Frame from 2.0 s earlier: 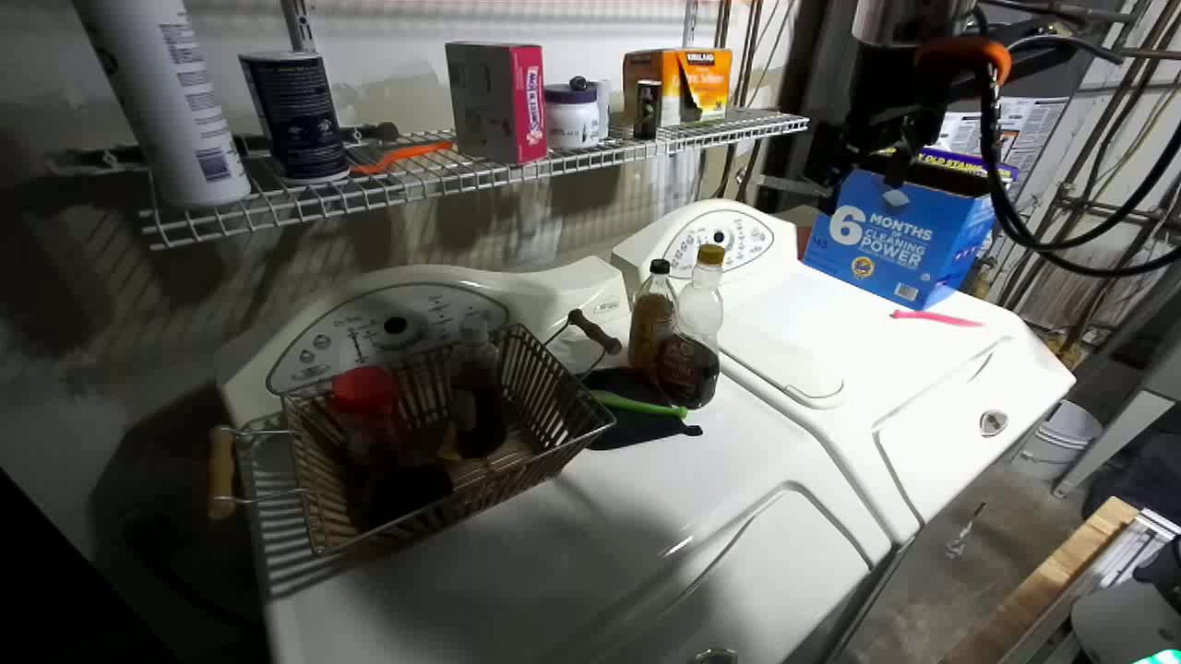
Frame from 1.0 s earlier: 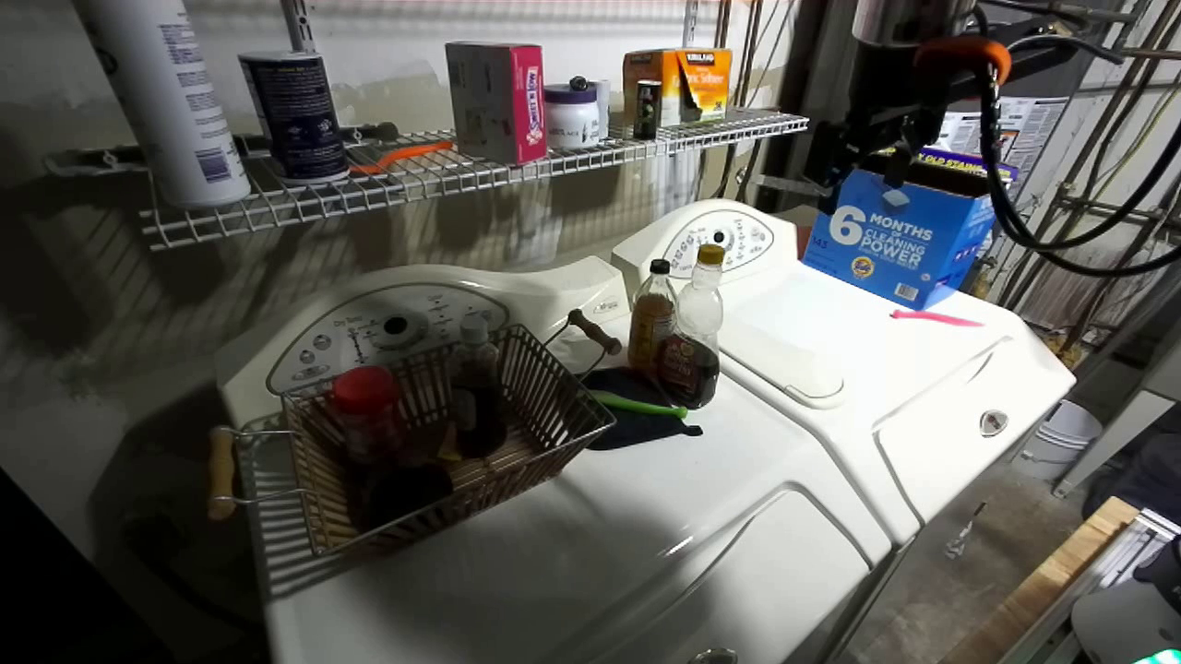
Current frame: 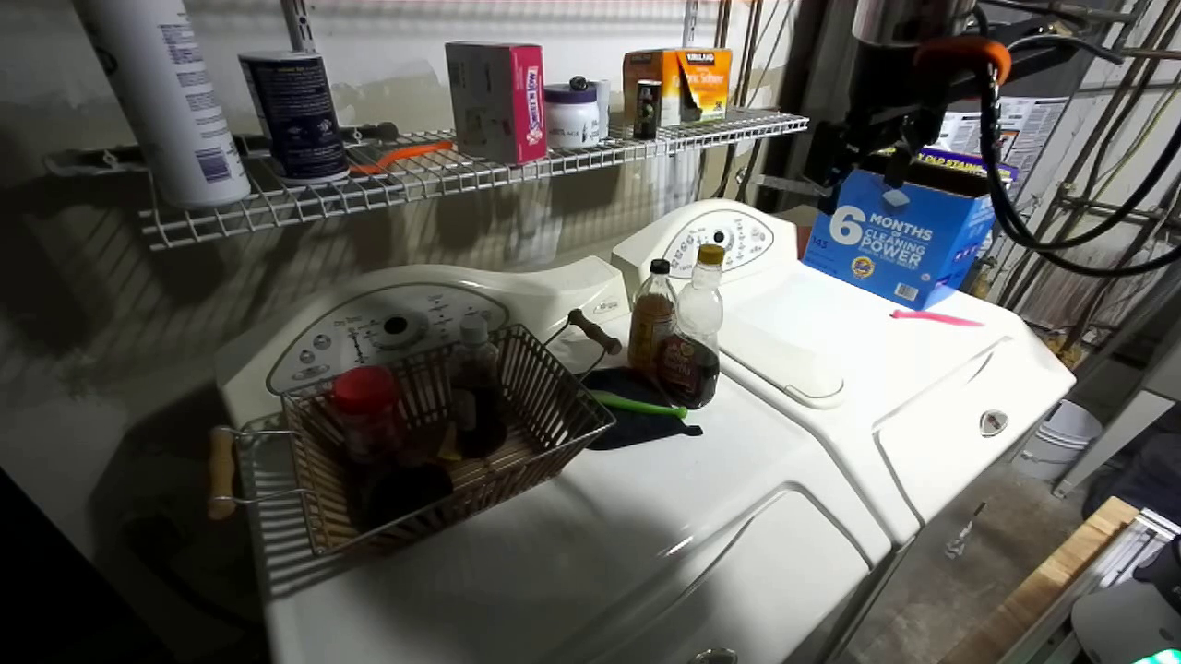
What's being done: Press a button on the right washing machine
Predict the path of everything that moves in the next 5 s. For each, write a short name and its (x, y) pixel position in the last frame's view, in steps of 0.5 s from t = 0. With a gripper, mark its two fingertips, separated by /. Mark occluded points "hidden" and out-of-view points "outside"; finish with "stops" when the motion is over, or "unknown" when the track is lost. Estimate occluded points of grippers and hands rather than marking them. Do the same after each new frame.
gripper: (890, 182)/(829, 206) (858, 186)/(800, 198) (822, 225)/(783, 225) (787, 267)/(774, 268) (756, 261)/(756, 261) (755, 261)/(754, 261) (754, 264)/(754, 264) (747, 268)/(747, 268) (732, 259)/(732, 259) (726, 256)/(726, 256) (722, 257)/(722, 257)

